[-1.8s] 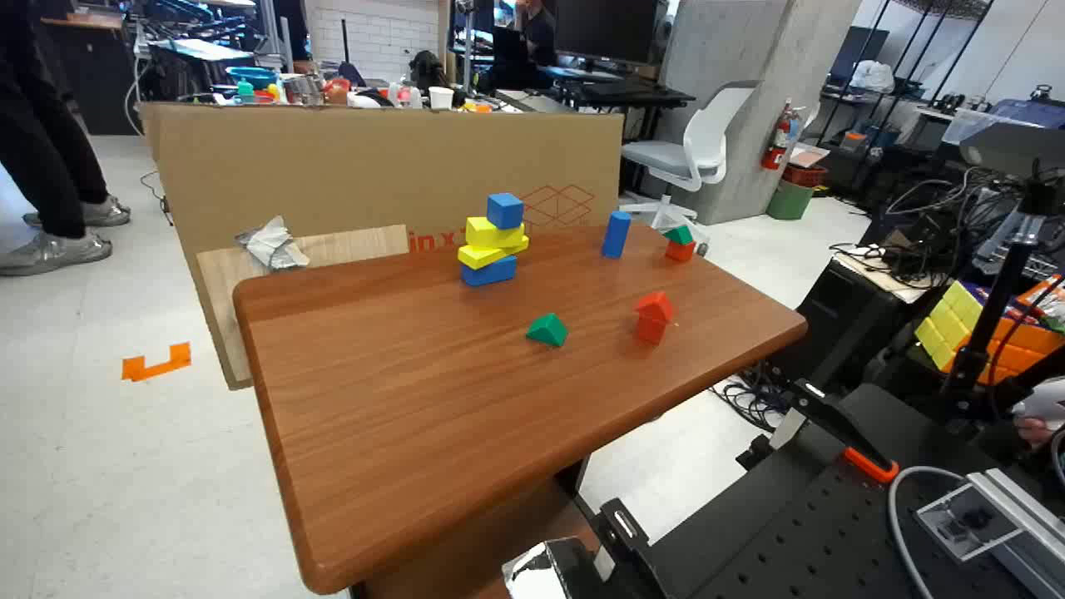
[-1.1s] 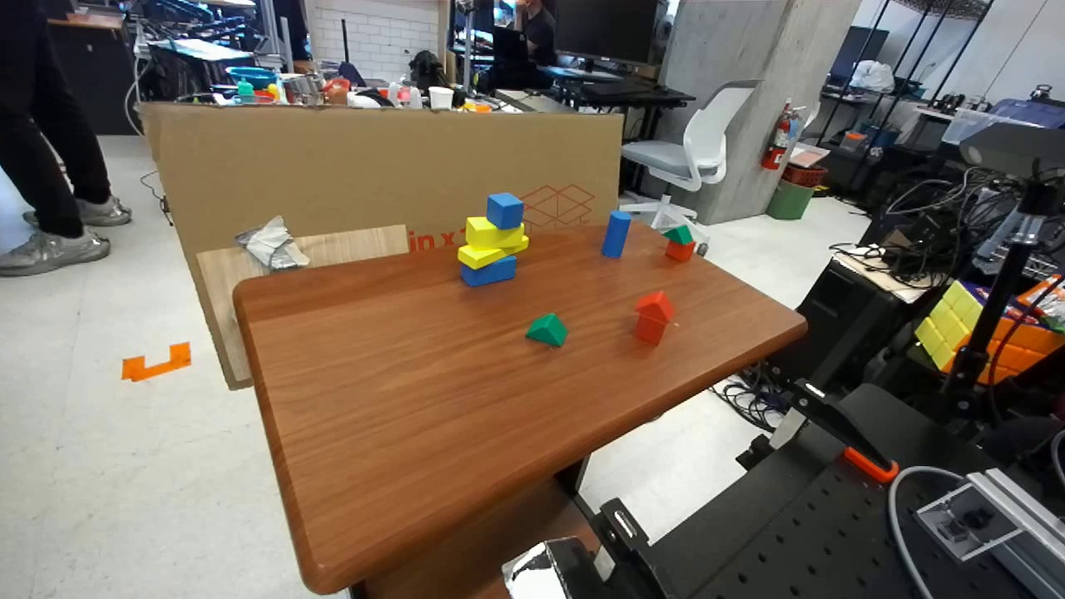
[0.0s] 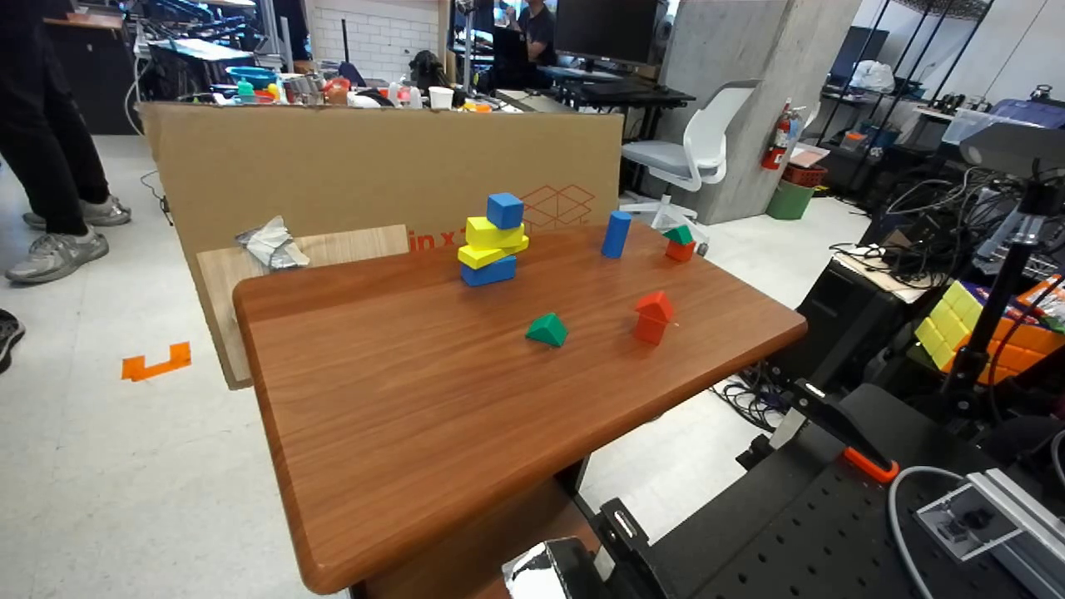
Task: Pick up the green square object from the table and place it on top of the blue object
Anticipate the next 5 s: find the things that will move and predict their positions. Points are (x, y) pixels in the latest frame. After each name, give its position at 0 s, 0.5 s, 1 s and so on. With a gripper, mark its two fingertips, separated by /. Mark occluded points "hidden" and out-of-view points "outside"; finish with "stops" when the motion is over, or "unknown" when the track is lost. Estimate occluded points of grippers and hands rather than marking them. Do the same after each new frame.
green triangular block: (548, 329) (548, 329) (548, 329) (548, 329) (548, 329) (548, 329) (548, 329) (545, 328) (553, 227) (594, 119) (659, 94)
gripper: outside (708, 90)/(651, 120) (652, 175)/(607, 207) (634, 227)/(601, 261) (594, 271)/(562, 307) (573, 310)/(540, 349) (568, 322)/(549, 349) (562, 328)/(552, 344) (563, 241)/(544, 252) (611, 128)/(588, 127) (676, 103)/(655, 100)

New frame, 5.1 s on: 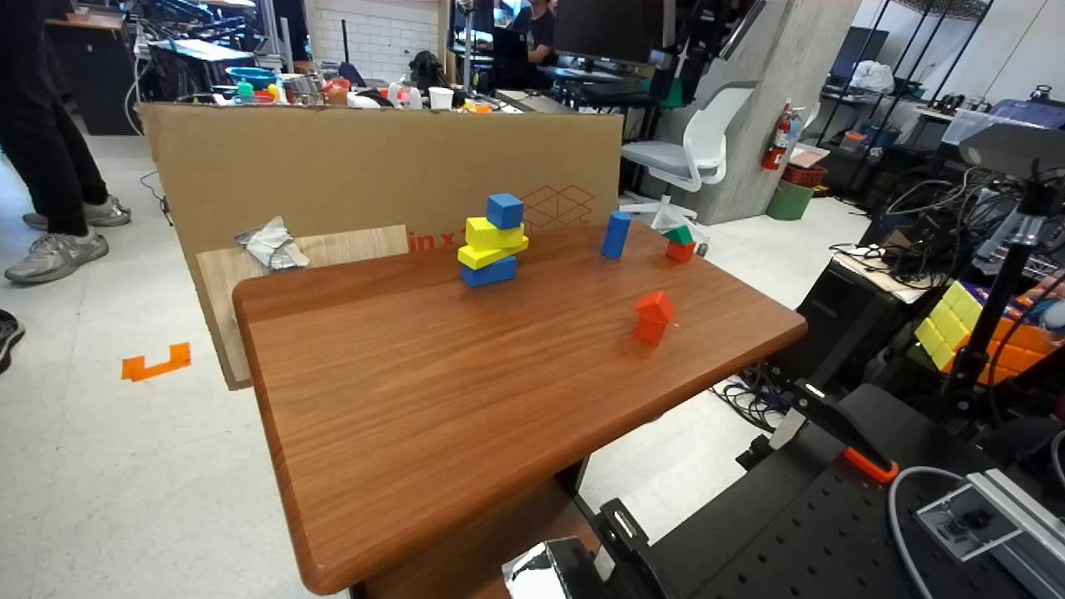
green triangular block: (667, 92) (670, 91) (653, 123) (639, 153) (639, 177) (637, 194) (632, 202) (627, 205) (623, 207) stops
gripper: (681, 101)/(660, 98) (691, 100)/(671, 97) (667, 128)/(648, 126) (653, 163)/(634, 162) (655, 185)/(636, 185) (651, 201)/(633, 202) (645, 210)/(627, 210) (641, 212)/(623, 213) (636, 215)/(618, 215) (639, 216)/(612, 217) (651, 185)/(599, 184)

